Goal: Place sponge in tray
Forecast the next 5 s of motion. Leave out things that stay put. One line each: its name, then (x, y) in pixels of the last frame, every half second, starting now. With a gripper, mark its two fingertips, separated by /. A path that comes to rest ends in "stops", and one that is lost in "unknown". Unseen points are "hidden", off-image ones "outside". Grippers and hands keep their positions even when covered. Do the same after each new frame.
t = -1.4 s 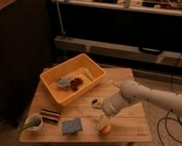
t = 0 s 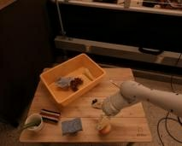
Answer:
blue-gray sponge: (72, 126) (72, 126) (72, 126) (72, 126) (72, 126) (72, 126) (72, 126) (72, 127) (75, 123) (79, 105) (70, 84)
robot's right gripper: (95, 127)/(92, 106) (95, 127)/(92, 106) (95, 127)/(92, 106) (94, 127)/(90, 106) (90, 129)/(85, 107) (86, 133)/(79, 111) (82, 135)/(74, 114) (77, 131)/(73, 120) (78, 122)/(78, 121) (84, 104)/(84, 103) (75, 83)/(75, 82)

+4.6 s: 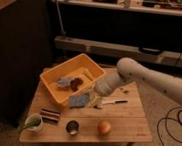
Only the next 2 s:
blue-gray sponge: (79, 101) (69, 82) (62, 76) (64, 84) (64, 88)
robot's right gripper: (84, 101)/(83, 99) (72, 80)/(72, 79) (65, 74)/(65, 73) (68, 85)/(68, 82) (69, 94)/(67, 85)

